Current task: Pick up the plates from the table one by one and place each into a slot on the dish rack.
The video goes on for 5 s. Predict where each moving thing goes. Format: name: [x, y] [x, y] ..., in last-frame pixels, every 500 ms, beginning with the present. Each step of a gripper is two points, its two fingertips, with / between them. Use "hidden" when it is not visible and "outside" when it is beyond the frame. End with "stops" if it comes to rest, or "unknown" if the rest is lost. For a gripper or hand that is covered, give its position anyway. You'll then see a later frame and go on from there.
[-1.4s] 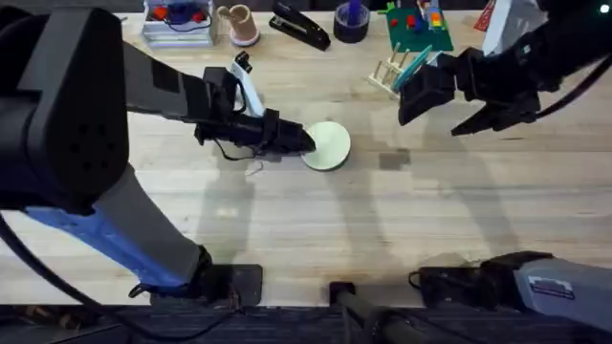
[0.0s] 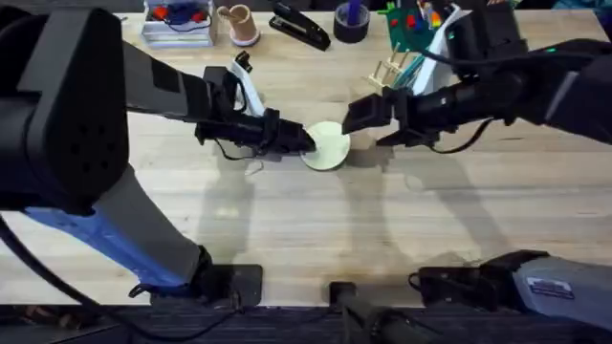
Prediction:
pale green plate: [325, 145] [324, 145] [322, 145] [321, 144] [325, 144] [352, 139] [394, 108] [447, 63] [478, 29] [473, 16] [464, 12]
robot's left gripper: [312, 144]/[312, 144] [312, 144]/[312, 144] [312, 144]/[312, 144] [312, 144]/[312, 144] [305, 146]/[305, 146] [287, 135]/[287, 135] [262, 114]/[262, 114] [232, 65]/[234, 65] [200, 51]/[253, 69] stops
robot's right gripper: [347, 130]/[378, 141] [328, 138]/[359, 149] [323, 140]/[342, 148] [332, 145]/[332, 145] [331, 143]/[331, 143] [363, 143]/[363, 143] [403, 109]/[403, 109] [457, 62]/[457, 62] [512, 19]/[512, 19] outside [495, 1]/[495, 1]

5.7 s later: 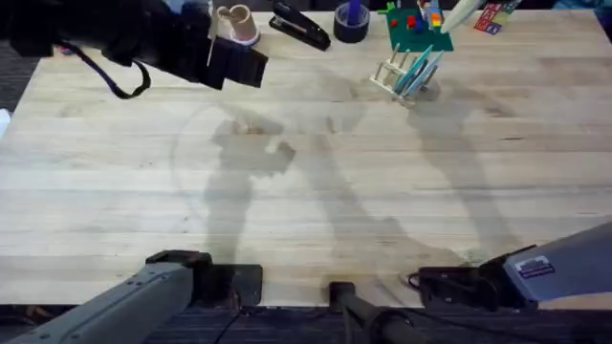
pale green plate: [464, 9] [446, 22] [430, 34] [421, 40] [413, 48] [408, 53] [404, 58] [403, 59] [406, 58] [413, 47] [421, 34]
robot's right gripper: outside [471, 2]/[471, 2] [447, 21]/[447, 21] [437, 25]/[437, 25] [426, 37]/[426, 37] [422, 35]/[422, 35] [414, 49]/[414, 49] [414, 50]/[414, 50] [418, 47]/[418, 47] [426, 24]/[426, 24] [437, 18]/[437, 18]

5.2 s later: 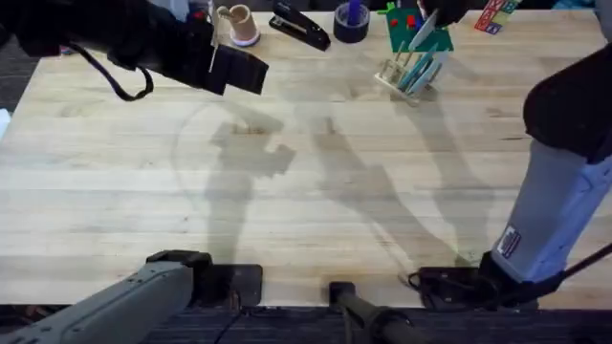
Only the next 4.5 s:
pale green plate: [424, 30] [419, 37] [413, 45] [409, 51] [407, 57] [407, 63] stops
robot's right gripper: [441, 18]/[441, 18] [432, 32]/[432, 32] [430, 31]/[430, 31] [422, 44]/[422, 44] [422, 44]/[422, 44] [417, 41]/[426, 46] [420, 35]/[435, 42] outside outside outside

